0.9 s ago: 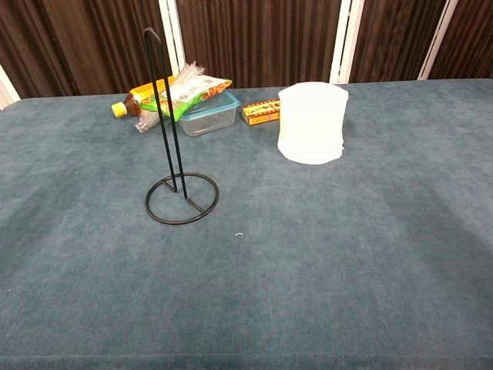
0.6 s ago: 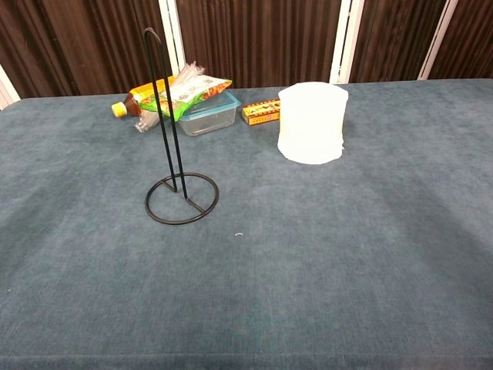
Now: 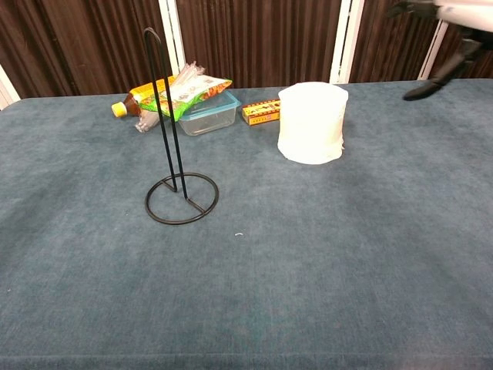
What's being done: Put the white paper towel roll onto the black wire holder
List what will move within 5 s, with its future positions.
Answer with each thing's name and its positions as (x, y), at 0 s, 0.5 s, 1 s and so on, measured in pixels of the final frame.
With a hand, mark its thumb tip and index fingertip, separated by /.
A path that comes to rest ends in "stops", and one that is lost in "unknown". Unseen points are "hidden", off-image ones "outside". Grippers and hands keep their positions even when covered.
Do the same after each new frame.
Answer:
white paper towel roll: (312, 123) (312, 123) (312, 123) (310, 124) (300, 101) (268, 20) (217, 0) (166, 0) (146, 13) (149, 42) (162, 146)
five-fingered robot hand: (404, 98)/(387, 15) (367, 113)/(348, 49) (341, 127)/(324, 70) (321, 136)/(305, 86) (308, 115)/(293, 60) (286, 22)/(265, 11) outside outside (151, 16)/(158, 0) (152, 46)/(158, 3) (165, 35)/(173, 1)

